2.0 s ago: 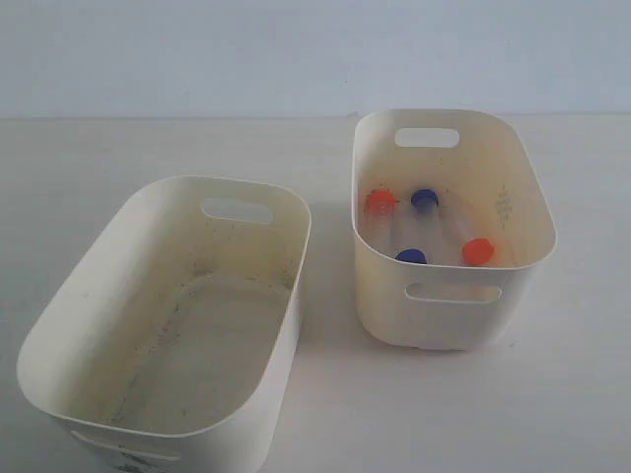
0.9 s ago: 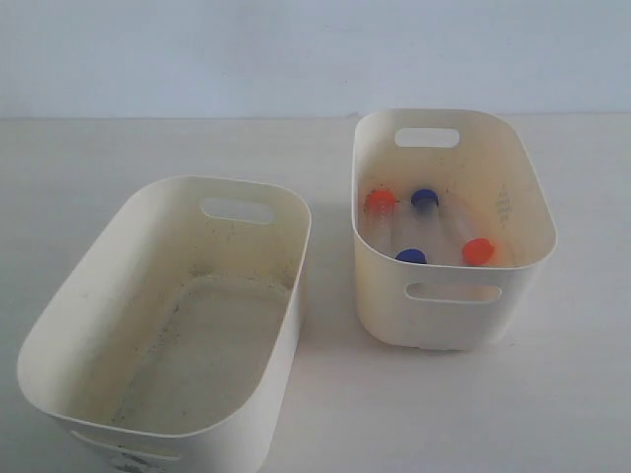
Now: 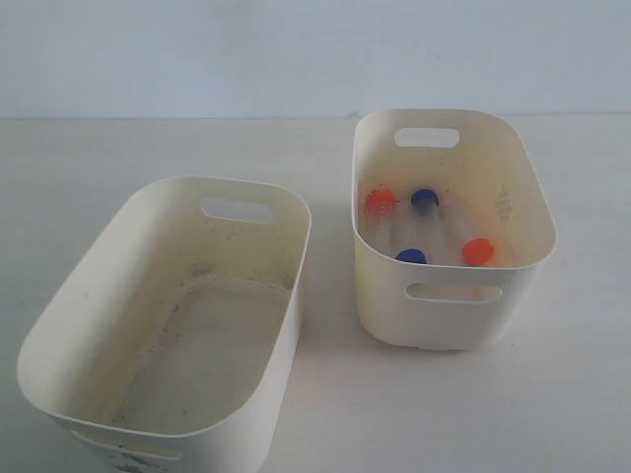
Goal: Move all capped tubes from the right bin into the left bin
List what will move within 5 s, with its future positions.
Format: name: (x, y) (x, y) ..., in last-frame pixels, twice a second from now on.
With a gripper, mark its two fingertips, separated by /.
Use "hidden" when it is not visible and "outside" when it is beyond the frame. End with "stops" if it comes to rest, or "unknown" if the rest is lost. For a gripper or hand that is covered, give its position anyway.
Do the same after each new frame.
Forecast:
clear tube with orange cap: (381, 227) (381, 227) (381, 227) (381, 227) (381, 227) (381, 227) (381, 227) (381, 227) (377, 229) (372, 231) (367, 230)
robot's right gripper: outside outside (457, 54)/(458, 54) (428, 93)/(428, 93) (429, 184)/(429, 184) (433, 200)/(433, 200) (419, 219)/(419, 219) (412, 223)/(448, 217) (396, 251)/(437, 245) (406, 258)/(425, 255) (401, 259)/(429, 255)

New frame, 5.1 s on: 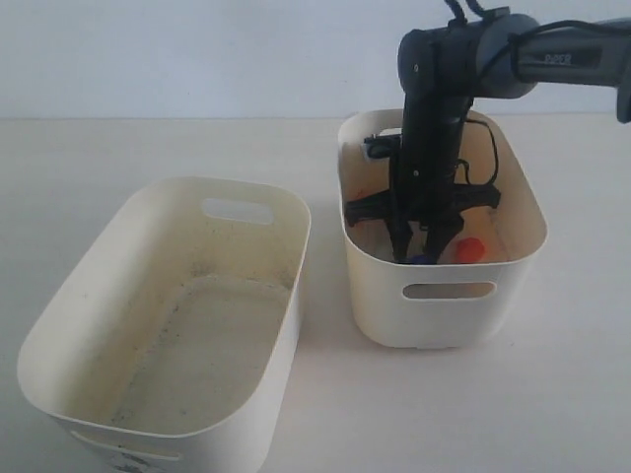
clear tube with blue cap: (415, 240) (416, 238) (313, 191) (225, 194) (199, 369) (176, 408) stops
clear tube with blue cap: (426, 228) (422, 228) (414, 227) (408, 226) (408, 226) (408, 226) (408, 226) (409, 226) (410, 227) (415, 183) (345, 237)
robot's right gripper: (398, 271)/(431, 266) (399, 262)/(426, 257) (344, 136)/(375, 137) (189, 200)/(230, 184) (339, 154)/(341, 153) (413, 194)/(414, 194) (412, 216)/(413, 216) (391, 223)/(426, 217) (393, 243)/(428, 237) (396, 209)/(423, 205) (268, 94)/(301, 94)

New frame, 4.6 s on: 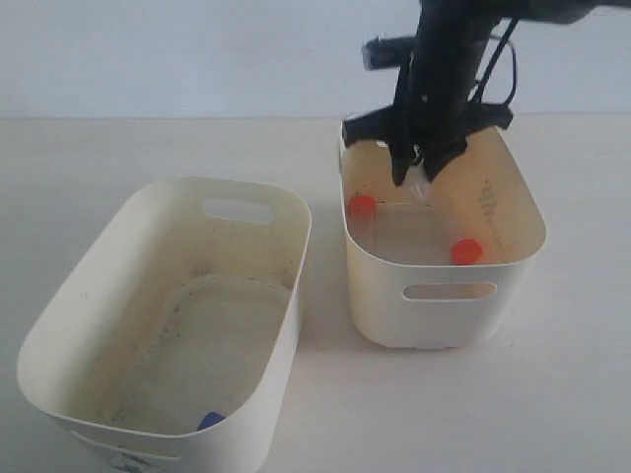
clear tube with blue cap: (416, 172) (327, 253) (238, 333) (219, 352) (217, 356) (216, 360) (213, 365) (209, 372) (212, 366) stops
robot's right gripper: (394, 174)/(422, 171) (240, 120)/(274, 116) (257, 186)/(259, 186) (390, 111)/(391, 111) (392, 192)/(392, 192) (389, 224)/(389, 224) (376, 220)/(393, 222) (363, 222)/(411, 228) (357, 227)/(392, 234) (347, 230)/(403, 241) (345, 236)/(401, 239)

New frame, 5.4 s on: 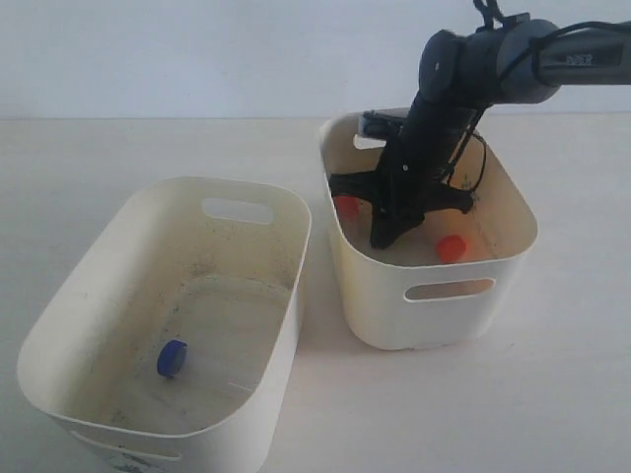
clear tube with blue cap: (169, 415) (169, 415) (169, 415) (169, 415) (167, 415) (158, 419) (158, 419) (158, 419) (158, 419) (156, 419) (146, 422)
clear tube with blue cap: (210, 370) (210, 369) (211, 368) (211, 368) (210, 368) (202, 369) (202, 369) (202, 369) (202, 369) (201, 370) (189, 383)
clear tube with orange cap: (351, 232) (352, 232) (354, 232) (351, 231) (348, 230) (347, 225) (366, 186) (313, 163) (202, 177) (194, 203) (220, 312)
clear tube with orange cap: (440, 228) (442, 228) (444, 229) (439, 228) (434, 225) (431, 218) stops
cream plastic bin: (426, 229) (428, 229) (430, 229) (425, 228) (418, 227) (408, 223) (423, 228) stops
robot's right gripper: (378, 248)/(382, 249) (387, 236)/(387, 236) (385, 218)/(392, 218) (338, 215)/(404, 221) (333, 245)/(395, 254) (339, 249)/(363, 253) (354, 195)/(380, 197) (336, 121)/(363, 124) (186, 193)/(215, 181) (171, 211)/(208, 191) (298, 106)/(298, 106)

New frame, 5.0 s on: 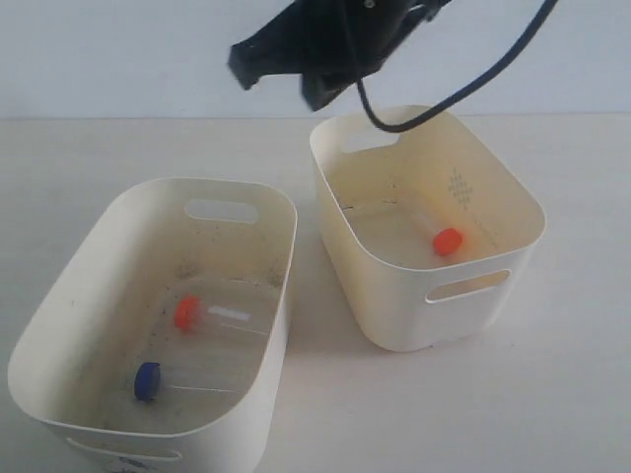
clear tube with orange cap: (222, 319) (232, 297) (237, 288) stops
clear tube with orange cap: (430, 222) (430, 222) (430, 222) (429, 222) (429, 222) (427, 221) (426, 221) (426, 221) (428, 226) (428, 213) (400, 150)
robot's right gripper: (320, 97)/(320, 97) (424, 138)/(424, 138) (435, 186)/(435, 186) (434, 197)/(434, 197) (427, 247)/(428, 246) (393, 269)/(462, 227) (385, 261)/(452, 220) (388, 271)/(450, 229) (425, 258)/(449, 239) (424, 257)/(450, 239) (409, 150)/(444, 135)

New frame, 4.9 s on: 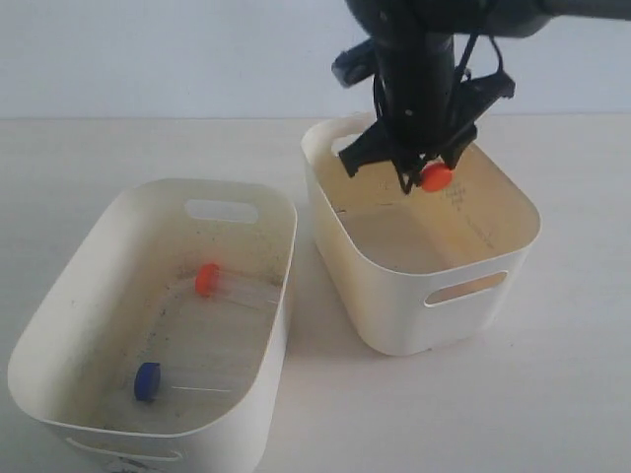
clear tube with blue cap: (188, 383) (188, 383) (188, 384) (181, 417) stops
clear tube with orange cap: (424, 156) (302, 126) (187, 348) (212, 305) stops
robot's right gripper: (414, 171)/(446, 155) (261, 151)/(299, 144) (187, 275)/(212, 261) (242, 229)/(243, 227) (315, 25)/(317, 24) outside (585, 15)/(587, 14) (586, 17)/(587, 16) outside outside outside

